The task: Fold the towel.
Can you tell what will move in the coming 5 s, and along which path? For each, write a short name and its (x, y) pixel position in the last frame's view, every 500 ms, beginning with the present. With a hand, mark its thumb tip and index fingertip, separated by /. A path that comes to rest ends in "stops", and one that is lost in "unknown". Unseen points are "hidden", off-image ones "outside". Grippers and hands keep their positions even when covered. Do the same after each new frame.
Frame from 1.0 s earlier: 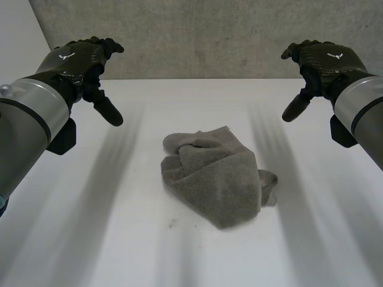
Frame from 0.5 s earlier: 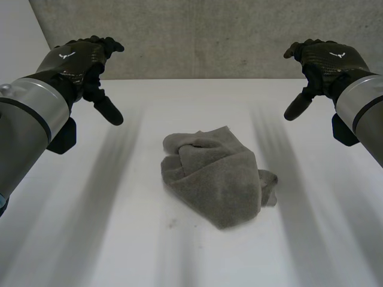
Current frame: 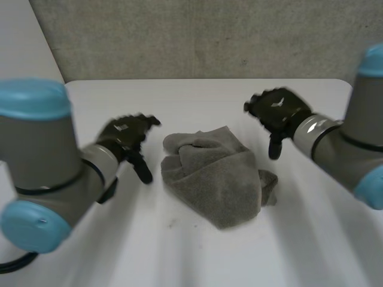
gray towel: (217, 176) (220, 176) (175, 137) (181, 185) (206, 175) (202, 179) (232, 144) (214, 179) (206, 191) (203, 190) (201, 188)
left robot hand: (148, 181)/(159, 124) (178, 177)/(187, 160) (145, 77)/(155, 63) (161, 158)/(171, 119) (143, 185)/(154, 136) (164, 222)/(172, 205) (137, 135)/(146, 124) (121, 146)/(127, 139) (110, 157)/(112, 119) (119, 150)/(120, 103) (132, 140)/(136, 92)
right robot hand: (274, 157)/(246, 109) (256, 160)/(241, 146) (260, 97)/(249, 76) (262, 145)/(255, 132) (303, 137)/(298, 124) (297, 165)/(290, 150) (346, 77)/(337, 60) (285, 114)/(273, 101) (258, 154)/(244, 118) (261, 177)/(245, 132) (267, 199)/(248, 150)

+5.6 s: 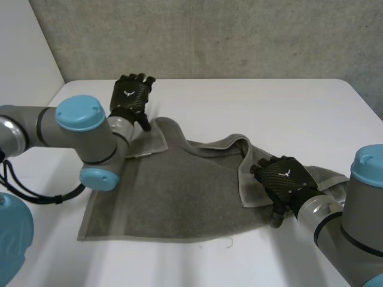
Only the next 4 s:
gray towel: (197, 187) (197, 187) (197, 187) (199, 185) (207, 174) (209, 171) (208, 172) (206, 170) (204, 166)
left robot hand: (148, 129)/(154, 80) (116, 227)/(133, 180) (113, 243)/(131, 204) (118, 224)/(127, 200) (109, 167)/(116, 152) (104, 146)/(110, 136) (102, 149)/(107, 141) (103, 153)/(108, 144) (104, 155)/(109, 147)
right robot hand: (275, 224)/(253, 172) (275, 227)/(251, 174) (275, 229)/(252, 176) (274, 232)/(250, 179) (289, 214)/(270, 165) (310, 205)/(292, 169) (334, 204)/(316, 185) (332, 208)/(310, 189) (326, 207)/(305, 180)

